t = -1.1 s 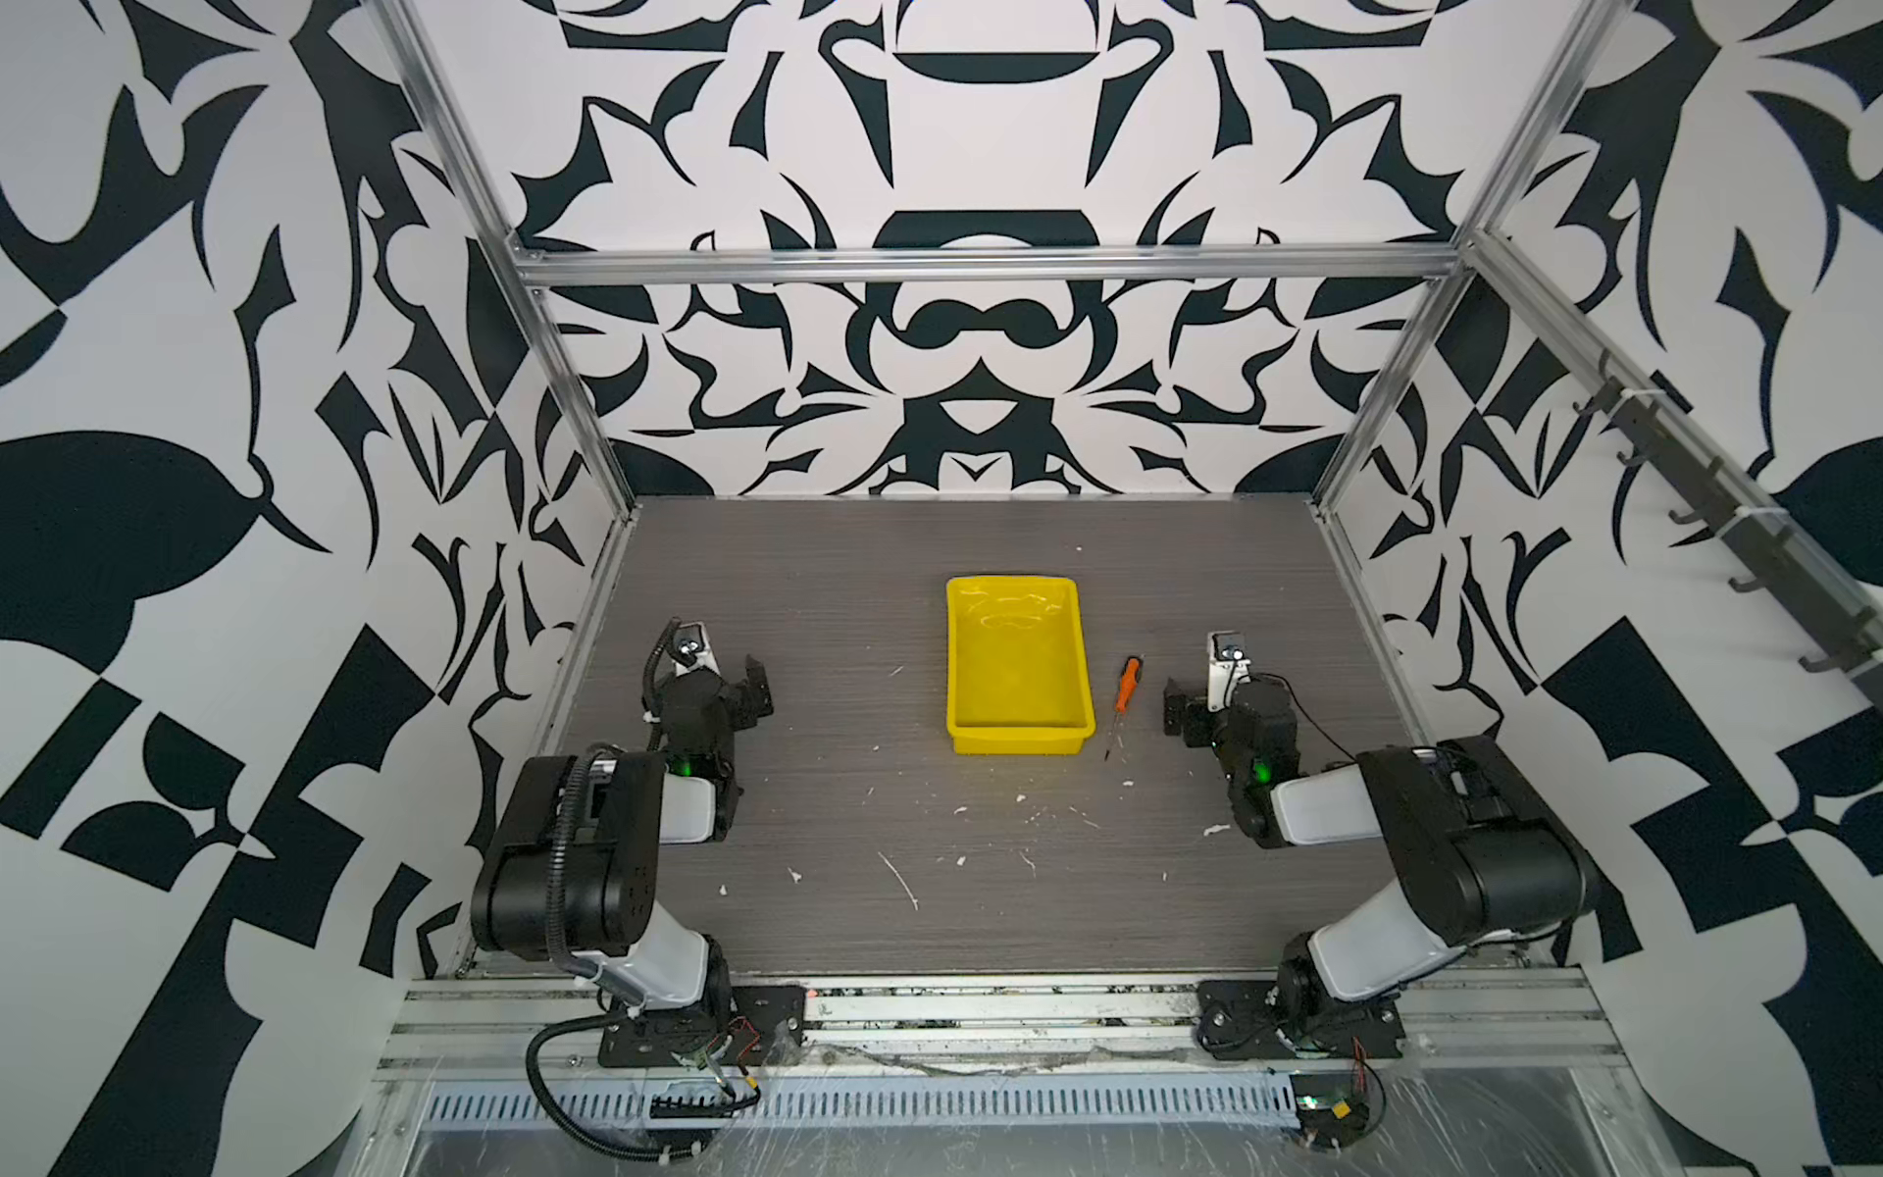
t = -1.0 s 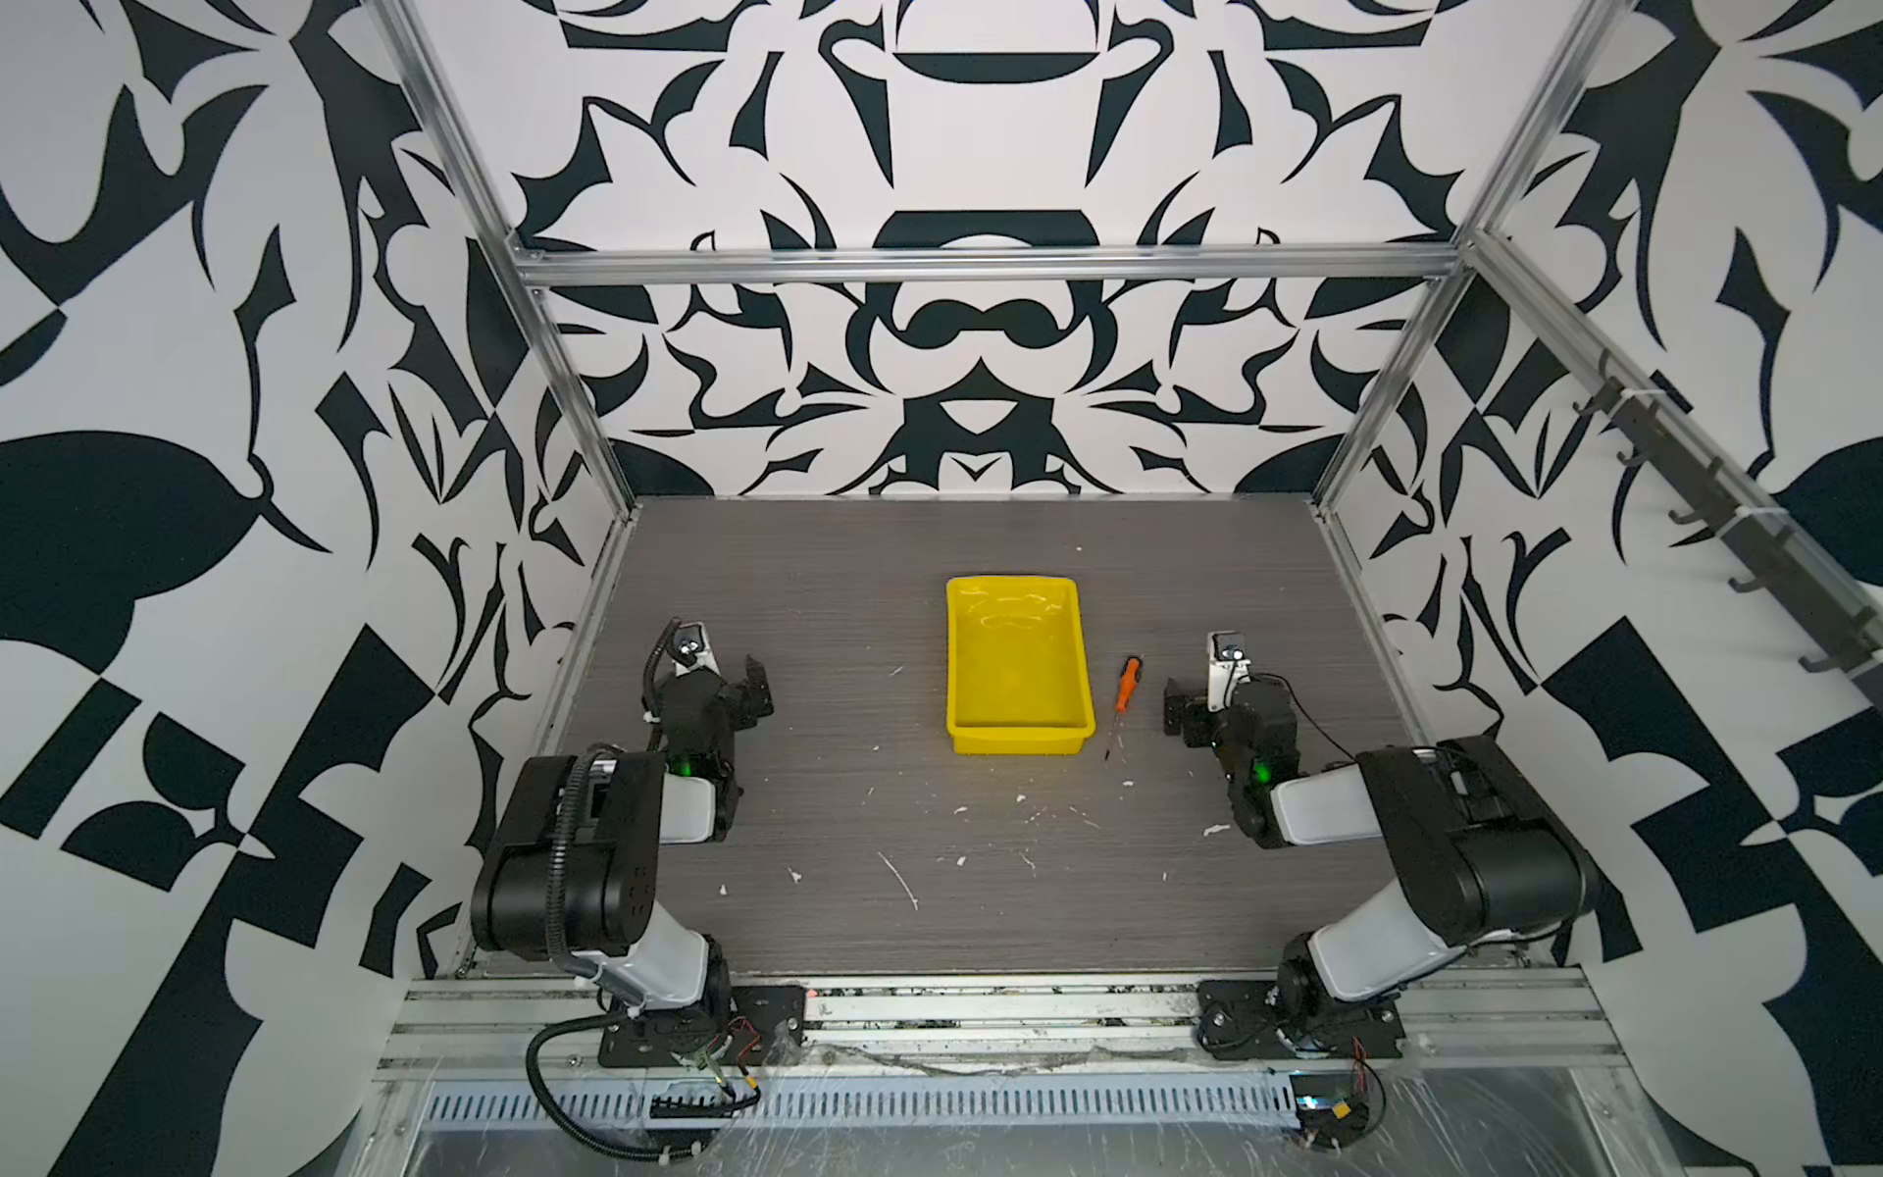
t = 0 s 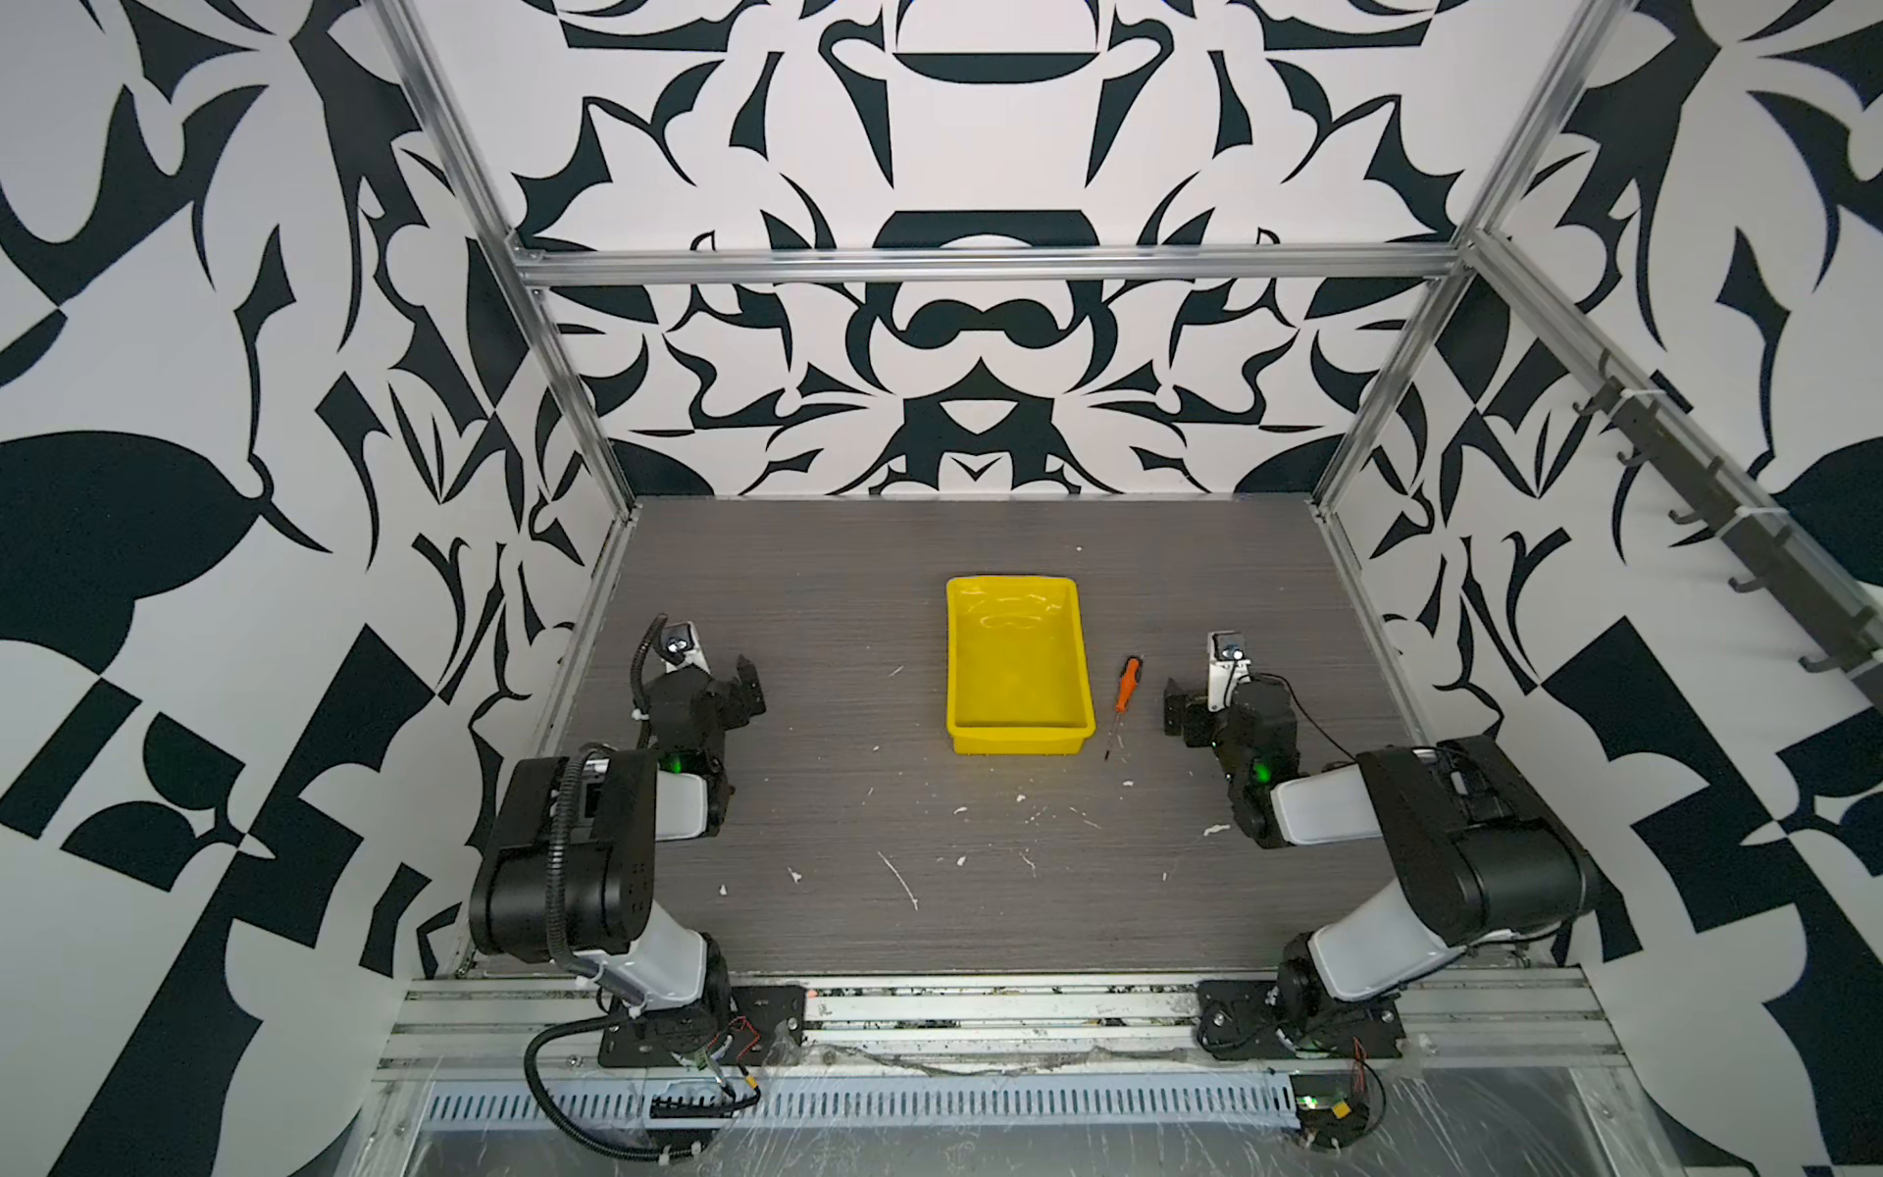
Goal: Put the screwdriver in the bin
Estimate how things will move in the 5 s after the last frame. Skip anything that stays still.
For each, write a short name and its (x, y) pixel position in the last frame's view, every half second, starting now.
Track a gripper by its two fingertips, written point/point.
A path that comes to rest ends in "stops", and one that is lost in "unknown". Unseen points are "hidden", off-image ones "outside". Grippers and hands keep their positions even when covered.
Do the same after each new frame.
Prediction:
orange-handled screwdriver: (1124, 700) (1124, 700) (1124, 700) (1124, 700) (1124, 700) (1138, 708) (1159, 723) (1183, 738) (1143, 720) (1047, 674) (1015, 666)
left gripper: (665, 662)/(744, 659) (668, 662)/(747, 659) (680, 617)/(750, 616) (709, 641)/(762, 653) (715, 644)/(762, 659) (717, 644)/(764, 659) (799, 591)/(832, 606) (868, 574)/(893, 591) (880, 588)/(907, 606) stops
right gripper: (1171, 683)/(1253, 677) (1180, 680)/(1262, 674) (1199, 630)/(1257, 622) (1162, 703)/(1189, 671) (1117, 700)/(1136, 661) (1124, 702)/(1147, 678) (1143, 714)/(1167, 698) (1168, 731)/(1193, 716) (1128, 714)/(1155, 702) (1032, 668)/(1058, 661) (1000, 660)/(1027, 655)

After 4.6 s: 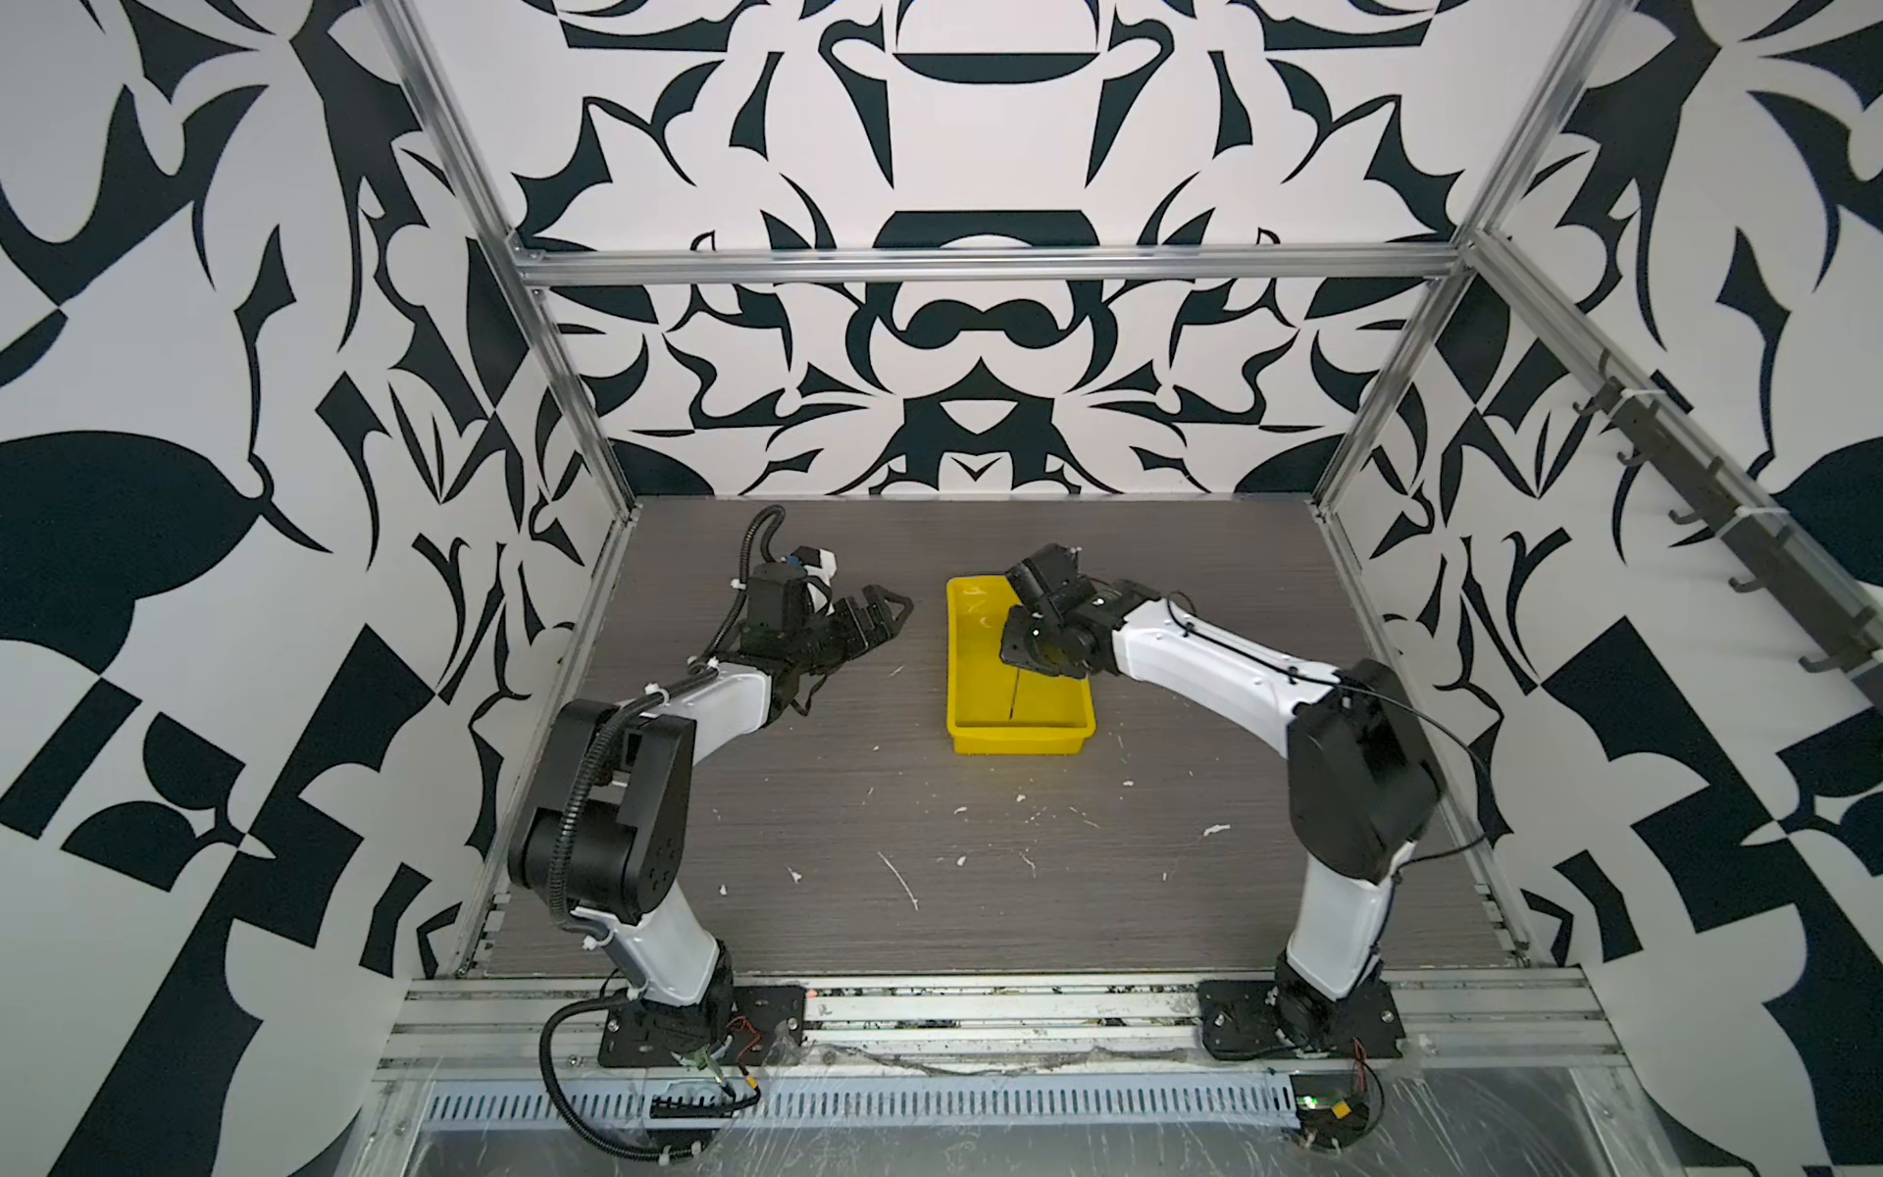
left gripper: (880, 588)/(909, 606) (876, 590)/(908, 608) (873, 591)/(905, 609) (868, 588)/(901, 606) (869, 590)/(903, 607) (869, 589)/(903, 607) (865, 586)/(901, 604) (811, 568)/(849, 586) (740, 579)/(793, 590) (668, 656)/(758, 646) (652, 680)/(753, 661)
right gripper: (1006, 656)/(1033, 650) (998, 661)/(1024, 657) (996, 662)/(1021, 652) (1044, 657)/(1075, 624) (1172, 712)/(1244, 700) (1208, 730)/(1281, 725) (1208, 699)/(1284, 696) (1195, 685)/(1284, 685) stops

